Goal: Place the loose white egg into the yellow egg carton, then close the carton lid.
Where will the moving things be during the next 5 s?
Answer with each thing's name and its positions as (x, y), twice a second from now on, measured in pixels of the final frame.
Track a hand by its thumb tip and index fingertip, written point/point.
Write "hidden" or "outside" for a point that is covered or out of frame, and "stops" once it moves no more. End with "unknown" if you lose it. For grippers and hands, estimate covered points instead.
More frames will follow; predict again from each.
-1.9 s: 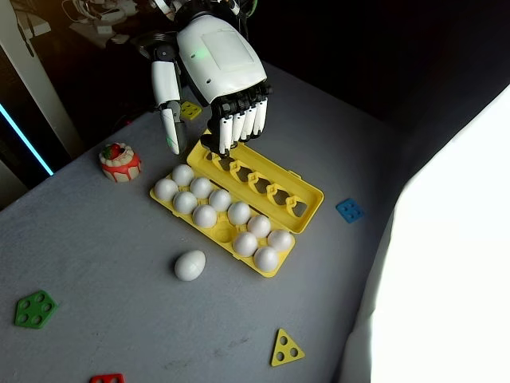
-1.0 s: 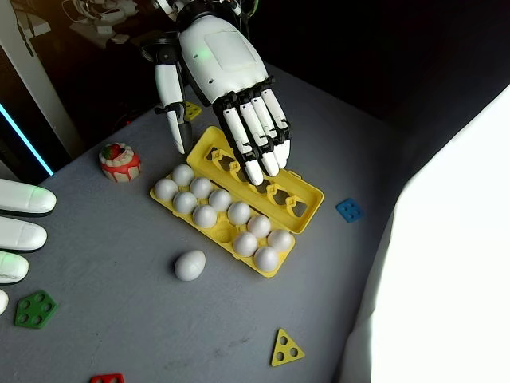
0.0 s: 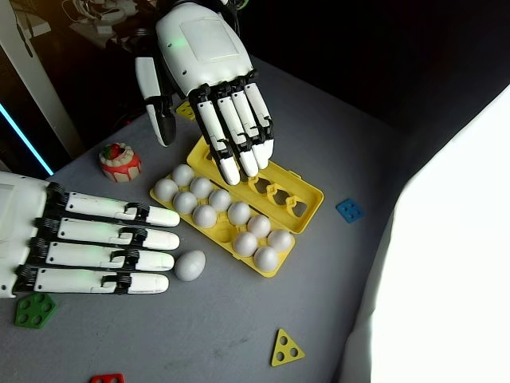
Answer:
left robot hand: (100, 219)/(178, 219) (143, 219)/(202, 222) (167, 251)/(222, 271) (179, 244)/(234, 264) (189, 239)/(242, 257) (186, 243)/(239, 261) (183, 249)/(238, 269) (182, 252)/(239, 272) (181, 251)/(237, 270) (177, 255)/(229, 274) (178, 256)/(228, 274)
right robot hand: (166, 146)/(234, 184) (171, 148)/(241, 186) (186, 145)/(256, 181) (209, 144)/(275, 175) (225, 145)/(290, 173) (235, 144)/(300, 170) (242, 140)/(304, 166) (243, 140)/(308, 165) (243, 139)/(308, 164) (244, 140)/(309, 164) (248, 137)/(315, 161)

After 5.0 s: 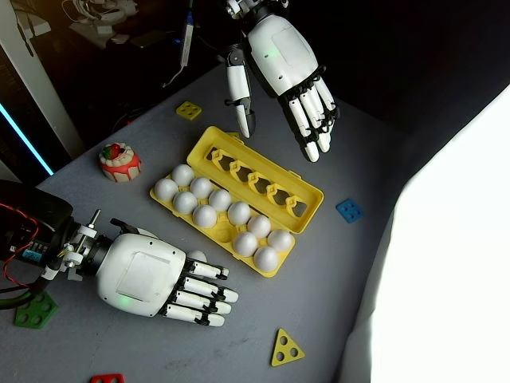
white egg: (191, 266) (191, 265) (191, 263) (190, 257) (211, 237) (222, 227) (230, 221) (231, 216) (228, 221) hidden (224, 230)
left robot hand: (178, 256)/(228, 274) (180, 253)/(225, 272) (185, 248)/(222, 270) (186, 240)/(219, 264) (209, 219)/(242, 245) (219, 210)/(252, 236) (226, 203)/(258, 230) (228, 198)/(258, 225) (227, 203)/(255, 227) (227, 180)/(273, 231) (196, 182)/(257, 251)
right robot hand: (248, 137)/(315, 161) (247, 137)/(314, 162) (247, 137)/(315, 161) (248, 137)/(316, 161) (248, 137)/(317, 161) (249, 137)/(318, 160) (251, 136)/(319, 159) (251, 136)/(319, 159) (252, 136)/(321, 158) (252, 136)/(322, 157) (258, 134)/(326, 154)

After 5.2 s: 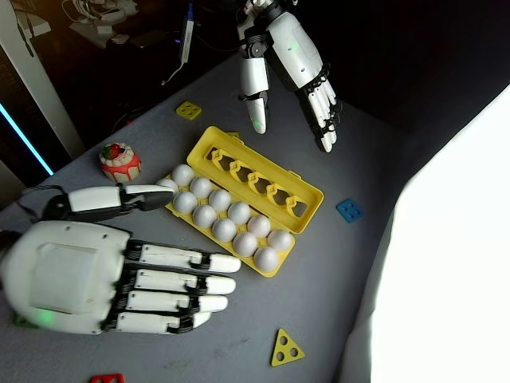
white egg: (224, 230) (224, 230) (224, 230) (224, 230) (224, 230) (222, 232) (218, 235) (214, 239) (214, 239) hidden hidden
yellow egg carton: (237, 201) (237, 201) (237, 201) (237, 201) (237, 201) (234, 205) (229, 211) (224, 218) (220, 225) (217, 229) (217, 230)
left robot hand: (175, 191)/(241, 264) (81, 213)/(138, 295) (37, 206)/(95, 275) (36, 197)/(95, 261) (36, 194)/(95, 258) stops
right robot hand: (261, 133)/(328, 152) (272, 137)/(319, 151) (261, 145)/(300, 155) (253, 157)/(284, 167) (250, 162)/(278, 170) (235, 161)/(269, 174) (211, 159)/(256, 180) (187, 156)/(242, 186) (129, 163)/(188, 198) (107, 171)/(170, 209) (108, 171)/(173, 211)

